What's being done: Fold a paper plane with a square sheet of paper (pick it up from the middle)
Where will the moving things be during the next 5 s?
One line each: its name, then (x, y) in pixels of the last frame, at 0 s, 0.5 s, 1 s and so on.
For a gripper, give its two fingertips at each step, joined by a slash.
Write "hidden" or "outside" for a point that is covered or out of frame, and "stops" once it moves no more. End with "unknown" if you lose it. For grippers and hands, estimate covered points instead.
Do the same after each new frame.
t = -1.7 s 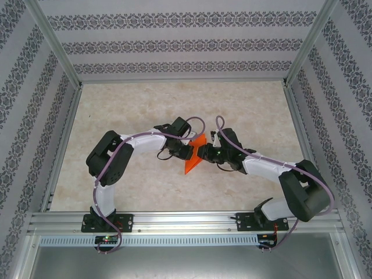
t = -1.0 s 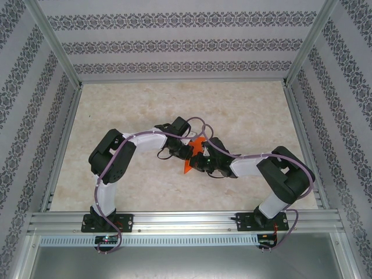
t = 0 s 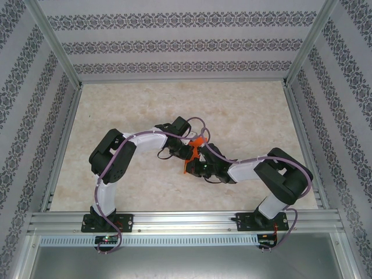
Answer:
robot's right gripper: (185, 170)/(185, 170) (185, 171)/(185, 171) (183, 172)/(183, 172) (186, 171)/(186, 171) (194, 161)/(194, 161) (191, 163)/(191, 163) (196, 158)/(196, 158) (198, 155)/(198, 155) (200, 154)/(200, 154) (202, 152)/(202, 152) (202, 150)/(202, 150)

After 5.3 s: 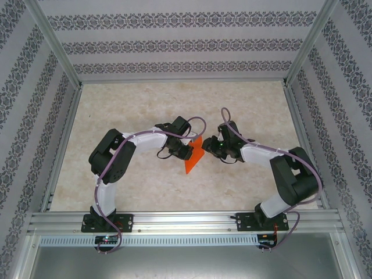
robot's left gripper: (188, 158)/(188, 158) (186, 155)/(189, 156) (183, 158)/(185, 159) (179, 157)/(182, 158) (175, 160)/(180, 161) (174, 169)/(181, 173) (175, 167)/(182, 170) (175, 167)/(183, 170) (181, 167)/(189, 171) (179, 167)/(187, 170) (180, 168)/(185, 170)
robot's right gripper: (202, 147)/(207, 150) (199, 152)/(204, 156) (189, 151)/(193, 153) (189, 155)/(192, 156) (188, 160)/(188, 160) (184, 160)/(185, 161) (187, 155)/(192, 157) (187, 158)/(192, 159) stops

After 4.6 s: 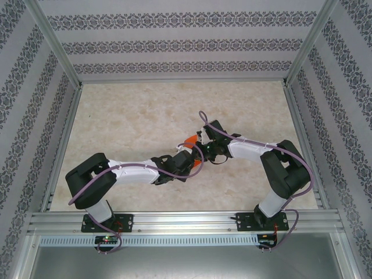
robot's right gripper: (189, 158)/(190, 158) (189, 158)/(191, 158) (188, 158)/(192, 159) (192, 150)/(198, 152) (186, 155)/(188, 156) (179, 154)/(182, 155) stops

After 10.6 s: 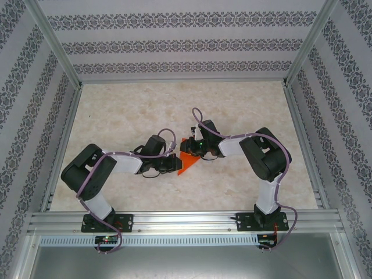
robot's left gripper: (182, 168)/(183, 167) (183, 171)/(183, 171) (180, 176)/(181, 176) (186, 160)/(186, 160) (187, 161)/(187, 161) (185, 167)/(185, 167) stops
robot's right gripper: (180, 150)/(182, 151) (180, 150)/(182, 151) (180, 150)/(182, 151) (180, 150)/(182, 151) (179, 150)/(182, 151) (179, 150)/(182, 151) (183, 150)/(183, 150) (180, 157)/(180, 157) (182, 153)/(182, 154) (186, 146)/(186, 147) (186, 144)/(187, 145)

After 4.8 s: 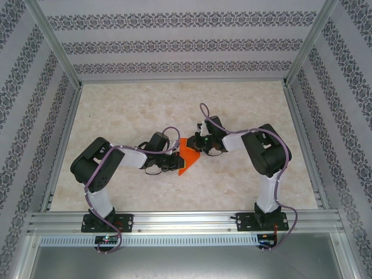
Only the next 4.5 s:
robot's left gripper: (185, 168)/(185, 168) (185, 168)/(185, 168) (185, 168)/(185, 168) (185, 168)/(185, 168) (185, 168)/(185, 167) (186, 159)/(186, 159) (185, 162)/(186, 162) (184, 167)/(185, 166) (183, 172)/(184, 171) (182, 175)/(183, 175)
robot's right gripper: (186, 145)/(187, 146) (188, 142)/(189, 142) (192, 135)/(193, 135) (197, 128)/(198, 128) (185, 150)/(185, 150) stops

